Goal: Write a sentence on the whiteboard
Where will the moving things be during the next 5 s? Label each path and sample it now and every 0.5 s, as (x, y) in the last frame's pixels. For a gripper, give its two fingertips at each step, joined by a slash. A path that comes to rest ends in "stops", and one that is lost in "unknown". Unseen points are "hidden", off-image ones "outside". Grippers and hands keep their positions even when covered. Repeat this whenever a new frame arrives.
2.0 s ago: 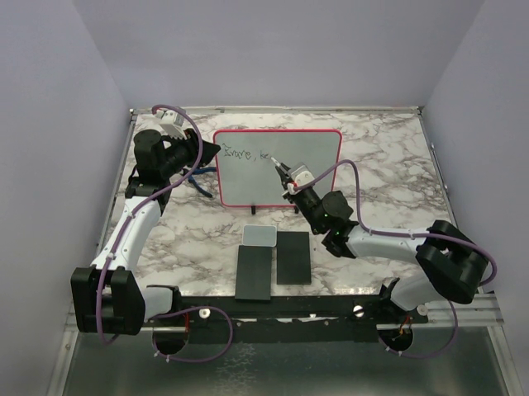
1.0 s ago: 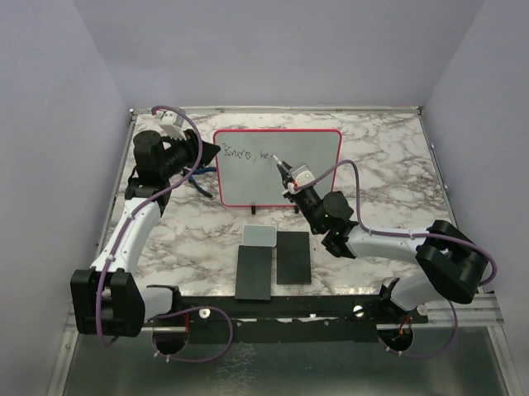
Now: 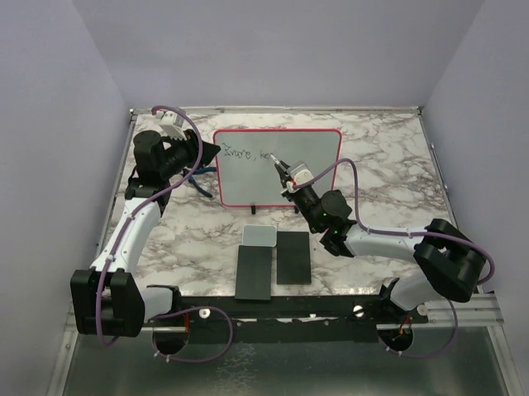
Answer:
robot's right gripper: (277, 162)/(279, 160) (277, 164)/(279, 162) (280, 166)/(282, 164) (280, 166)/(282, 164) (283, 167)/(285, 165) (281, 166)/(284, 165) (281, 163)/(283, 162) (281, 164)/(283, 162) (281, 166)/(283, 165) (282, 170)/(284, 168) (284, 170)/(286, 169)

